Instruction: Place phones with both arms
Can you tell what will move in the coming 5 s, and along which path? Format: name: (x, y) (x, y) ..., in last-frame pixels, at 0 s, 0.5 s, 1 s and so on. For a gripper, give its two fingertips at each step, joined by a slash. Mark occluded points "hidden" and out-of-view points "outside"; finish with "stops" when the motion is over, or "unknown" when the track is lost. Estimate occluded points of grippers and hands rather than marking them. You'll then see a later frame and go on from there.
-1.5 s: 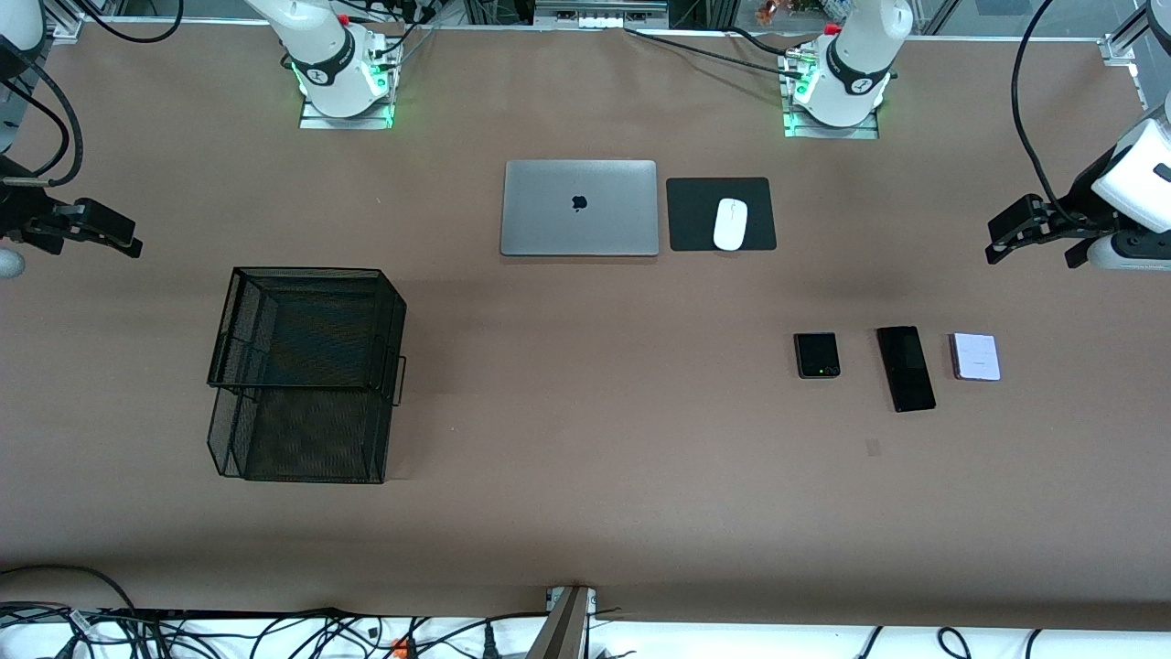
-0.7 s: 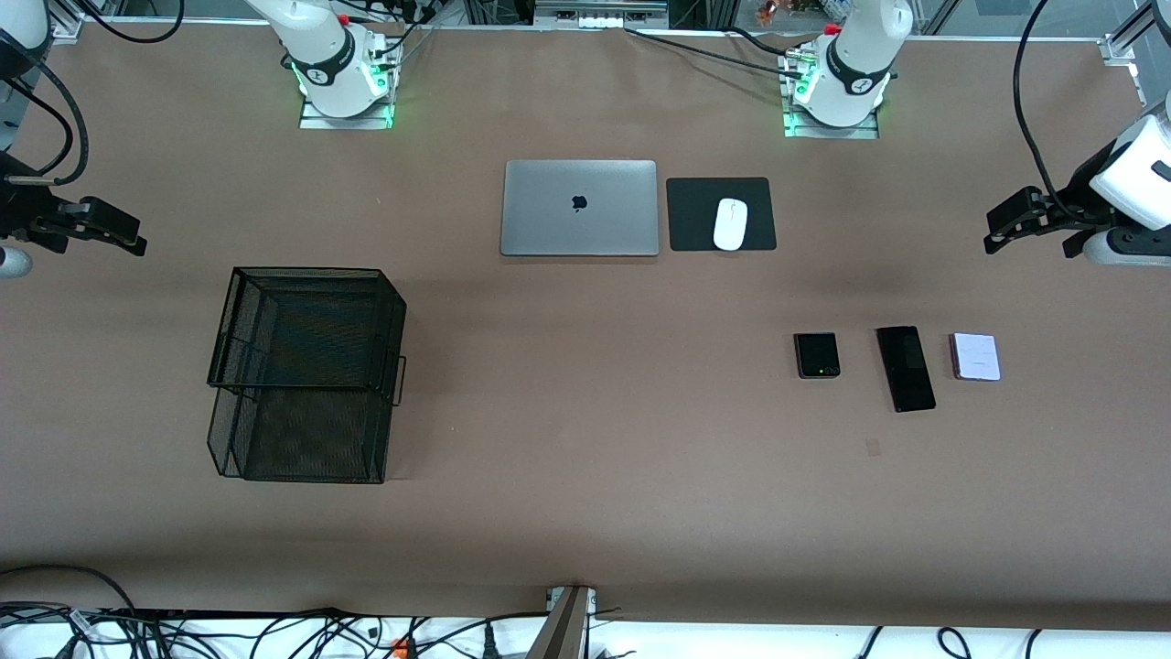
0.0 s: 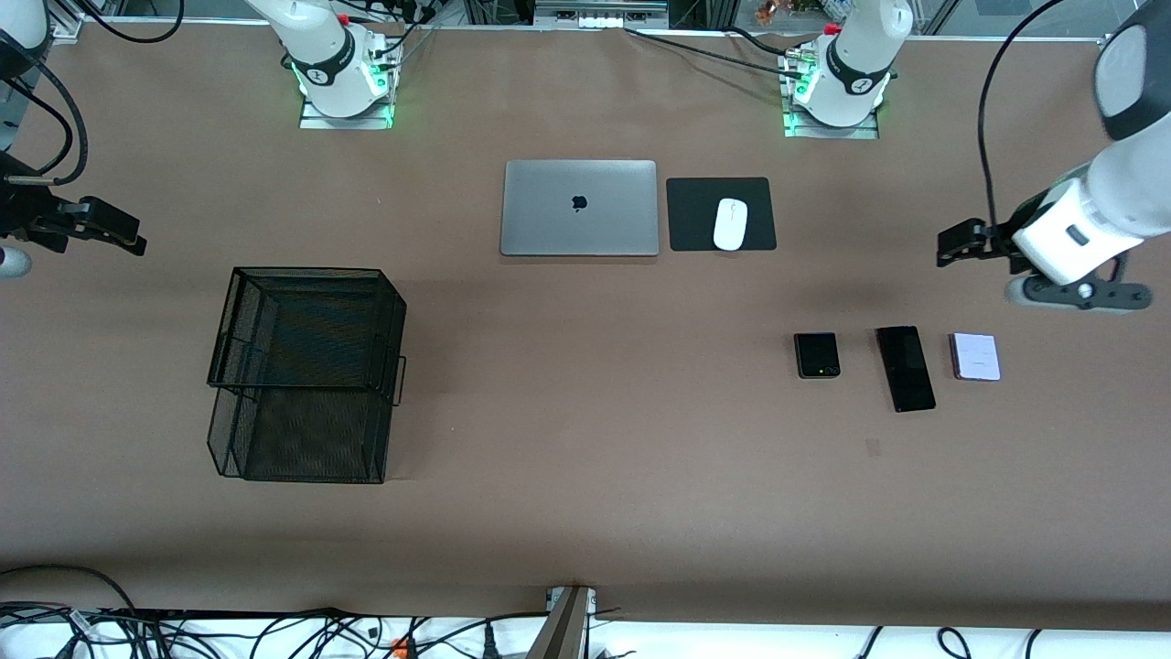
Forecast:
small black folded phone: (816, 355) (816, 355) (816, 355) (816, 355) (816, 356) (818, 359) hidden (608, 335) (571, 337) stops
robot's left gripper: (940, 260)/(1007, 266) (863, 321)/(921, 326) (813, 349)/(862, 352) (796, 357)/(842, 358) (794, 357)/(831, 358) (798, 359)/(838, 361) (703, 338)/(747, 350) (571, 334)/(610, 343) (550, 337)/(596, 348) (668, 359)/(724, 357) (859, 364)/(920, 364)
robot's right gripper: (68, 246)/(140, 250) (67, 246)/(139, 249) (67, 246)/(139, 249) (67, 246)/(139, 249) (69, 246)/(141, 249) (69, 247)/(141, 250) (69, 247)/(141, 250) (69, 247)/(141, 250) (68, 248)/(140, 251) (90, 252)/(161, 253) (342, 254)/(406, 262)

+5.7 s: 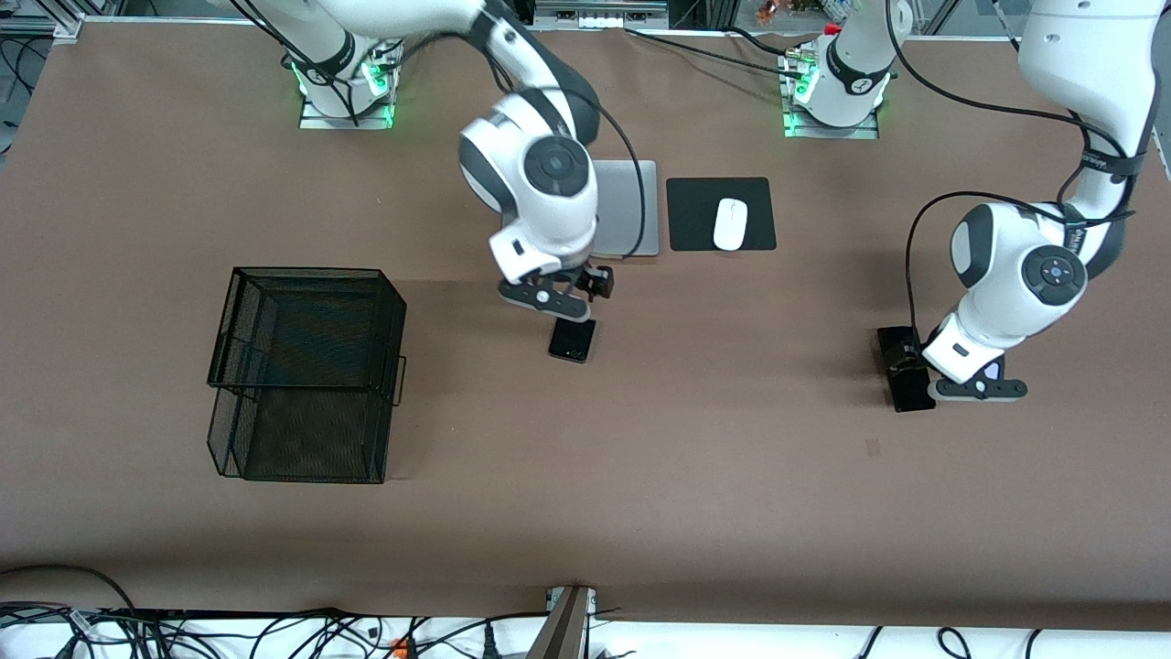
small black folded phone: (571, 337) (571, 337) (571, 337) (563, 333) (508, 327) (345, 327) (256, 330) stops
long black smartphone: (906, 368) (904, 368) (901, 369) (894, 371) (877, 373) (797, 367) (631, 349) (578, 343) (567, 346) stops
robot's left gripper: (891, 371)/(942, 372) (879, 365)/(926, 366) (878, 364)/(917, 365) (875, 361)/(917, 364) (848, 364)/(893, 370) (788, 353)/(832, 364) (609, 337)/(650, 343) (545, 334)/(583, 337) (545, 340)/(592, 343) (674, 356)/(729, 356) (856, 387)/(916, 386)
robot's right gripper: (537, 284)/(588, 300) (545, 319)/(590, 333) (548, 331)/(592, 343) (552, 335)/(589, 344) (492, 317)/(537, 328) (285, 316)/(337, 318) (235, 324)/(281, 323) (234, 328)/(278, 328) (204, 336)/(263, 335) (273, 327)/(334, 328) (492, 299)/(547, 308)

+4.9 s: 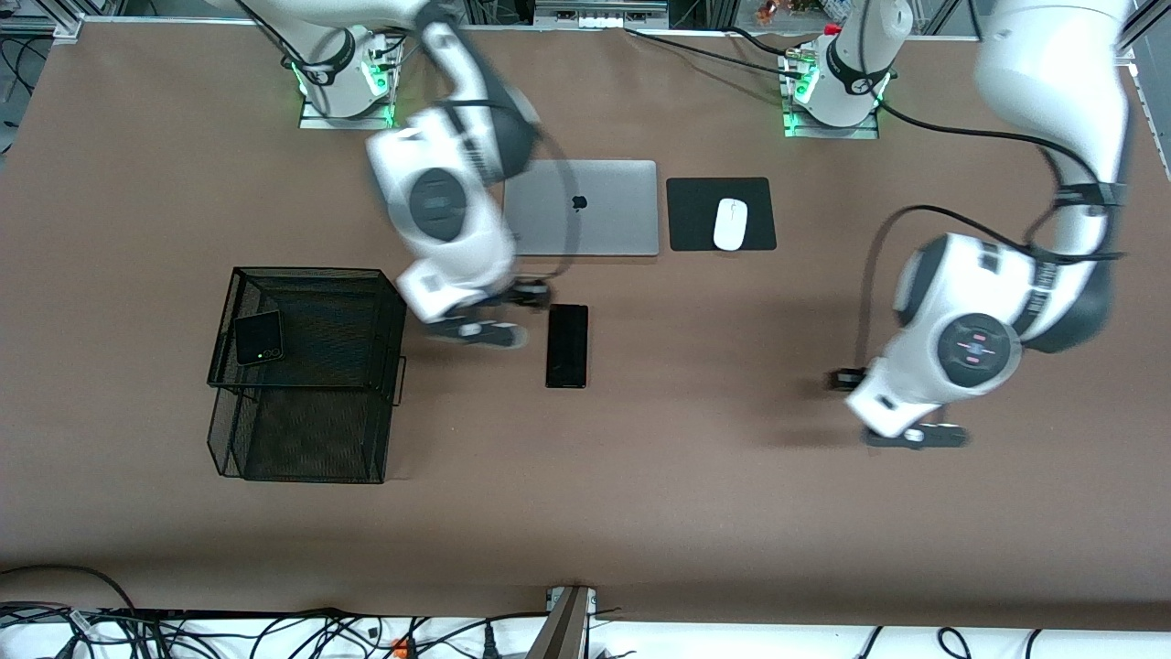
long black smartphone: (567, 346) (567, 346) (567, 346) (567, 346) (491, 334) (410, 322) (329, 309) (328, 319) stops
lilac folded phone: hidden (975, 357) (975, 357) (975, 357) (923, 362) (868, 367) (813, 373) (637, 345) (577, 342) (565, 342) (565, 342)
robot's left gripper: (839, 385)/(898, 384) (940, 384)/(996, 388) (955, 355)/(1003, 359) (949, 352)/(994, 357) (950, 353)/(990, 357) (936, 368)/(980, 379) (802, 362)/(843, 378) (608, 327)/(649, 339) (551, 337)/(588, 348) (571, 347)/(617, 357) (734, 332)/(795, 341)
robot's right gripper: (473, 301)/(529, 310) (548, 312)/(597, 321) (537, 327)/(582, 336) (543, 331)/(588, 339) (548, 328)/(588, 334) (482, 295)/(530, 302) (308, 284)/(357, 287) (301, 298)/(346, 298) (295, 313)/(348, 314) (258, 306)/(318, 307) (331, 296)/(392, 304)

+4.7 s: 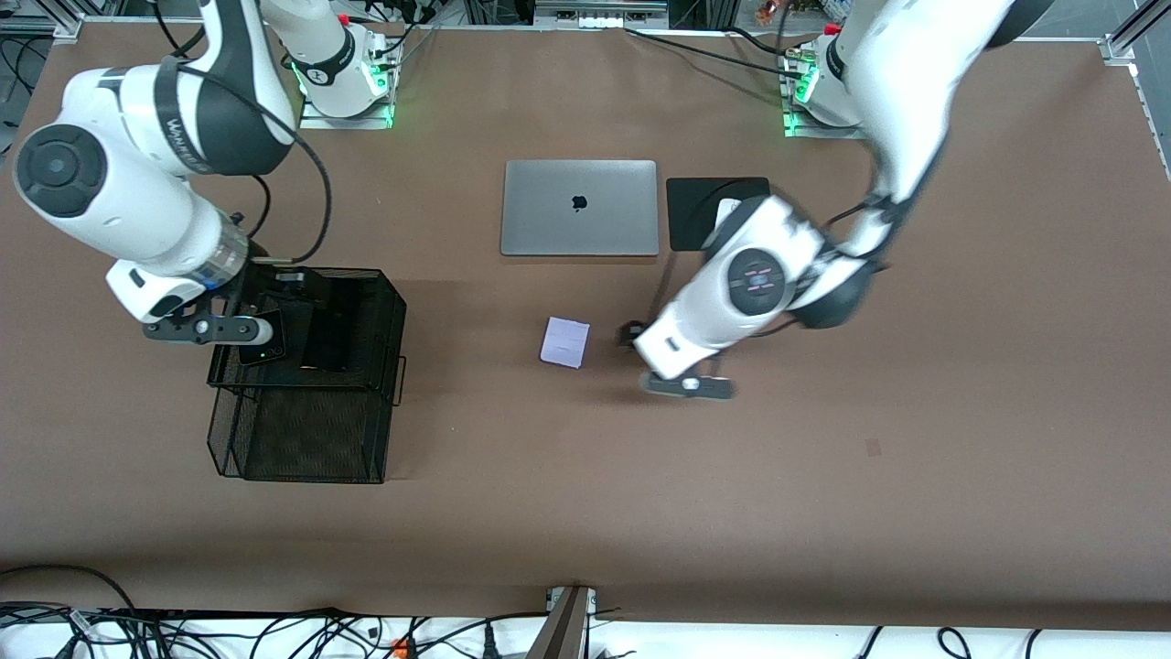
lilac folded phone: (565, 342) (565, 342) (565, 342) (565, 342) (565, 342) (562, 341) (490, 336) (318, 349) (265, 405) (270, 430) (287, 427)
robot's left gripper: (631, 346)/(683, 353) (835, 322)/(902, 331) (941, 311)/(1017, 325) (970, 258)/(1042, 268) (959, 265)/(1031, 275) stops
robot's right gripper: (258, 301)/(320, 303) (424, 295)/(482, 305) (541, 297)/(593, 311) (545, 322)/(590, 337) (545, 333)/(587, 346) (544, 336)/(583, 348) (478, 312)/(527, 323) (294, 334)/(349, 334) (208, 404)/(262, 397) (251, 430)/(299, 423) (264, 424)/(315, 418)

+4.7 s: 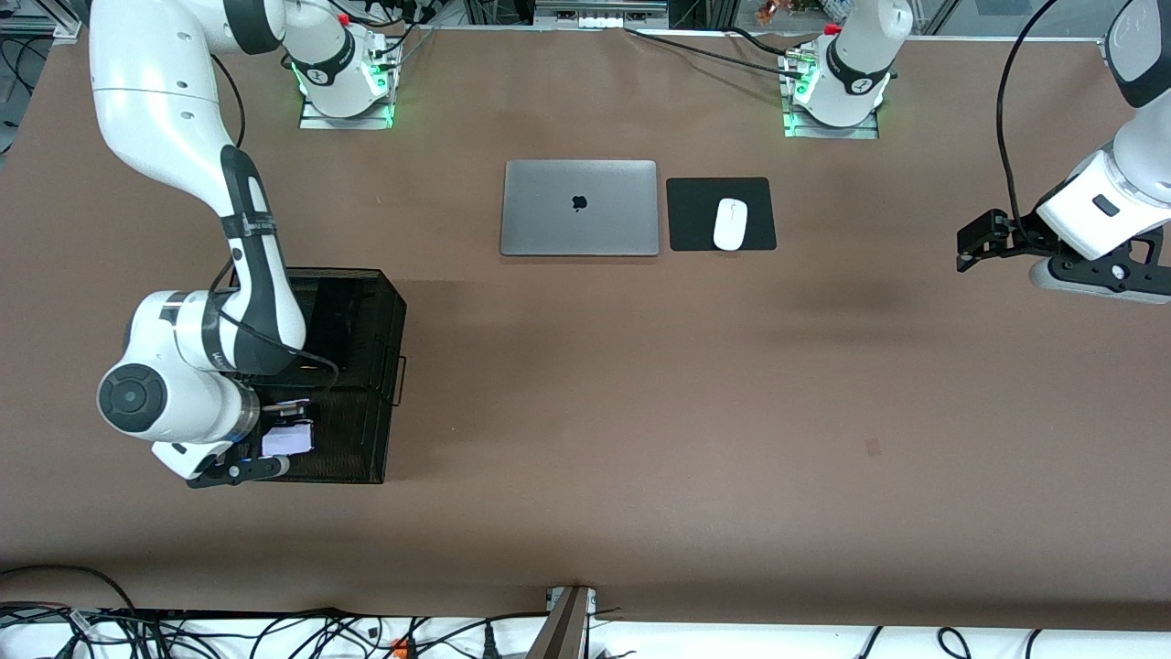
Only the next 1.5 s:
robot's right gripper: (262, 426)/(308, 419) (245, 429)/(299, 424) (144, 355)/(208, 352) (84, 260)/(155, 260)

